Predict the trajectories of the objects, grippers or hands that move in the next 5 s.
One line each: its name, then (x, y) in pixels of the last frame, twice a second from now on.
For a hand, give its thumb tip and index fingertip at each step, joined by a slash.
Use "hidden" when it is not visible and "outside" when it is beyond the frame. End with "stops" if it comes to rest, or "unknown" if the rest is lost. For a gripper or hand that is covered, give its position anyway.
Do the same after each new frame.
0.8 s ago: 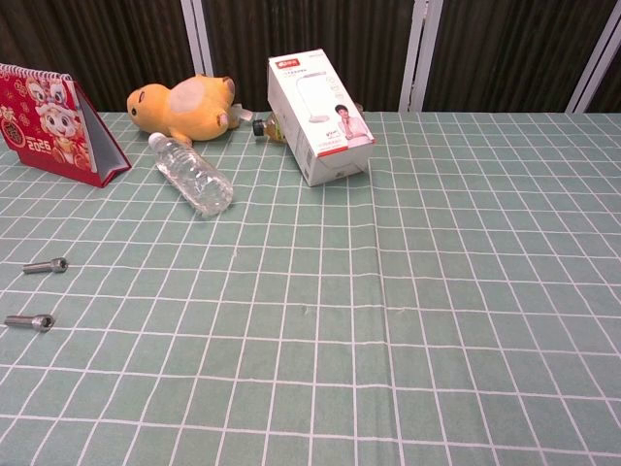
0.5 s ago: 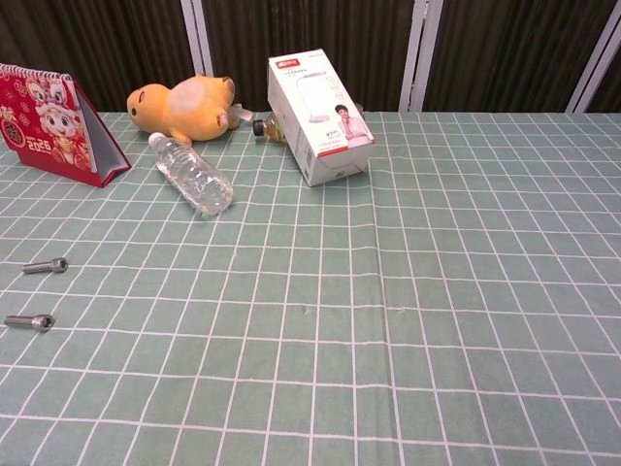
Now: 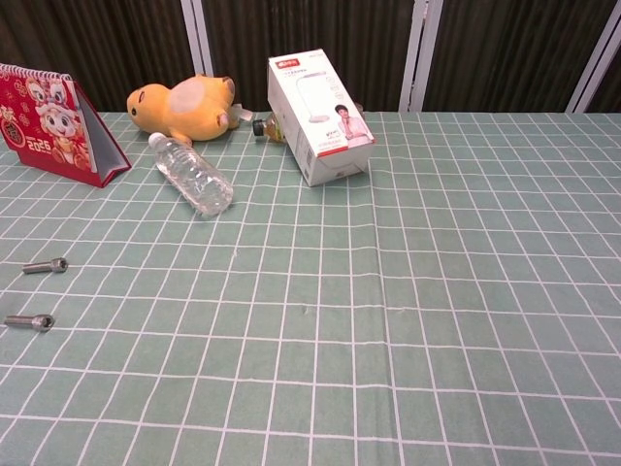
silver socket-head bolt: (31, 321) (31, 321) (31, 321) (33, 321) (33, 317) (39, 308) (45, 304) (49, 304) stops
black robot hand: outside outside (5, 330)/(15, 310) (14, 330)/(19, 315) (16, 324)/(18, 311) (20, 311)/(22, 297) (26, 304)/(33, 288) (11, 279)/(17, 255) (0, 275)/(5, 248) (16, 277)/(24, 254) (28, 280)/(35, 259)

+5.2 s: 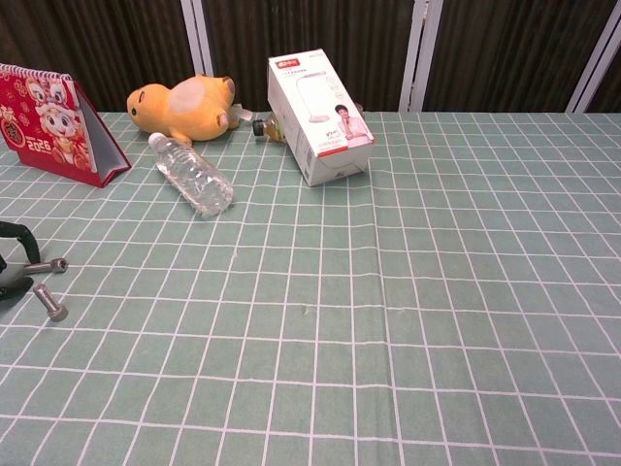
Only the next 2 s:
black robot hand: (31, 282)/(36, 262) (34, 279)/(34, 264) (32, 269)/(32, 256) (38, 258)/(39, 245) (45, 258)/(46, 245)

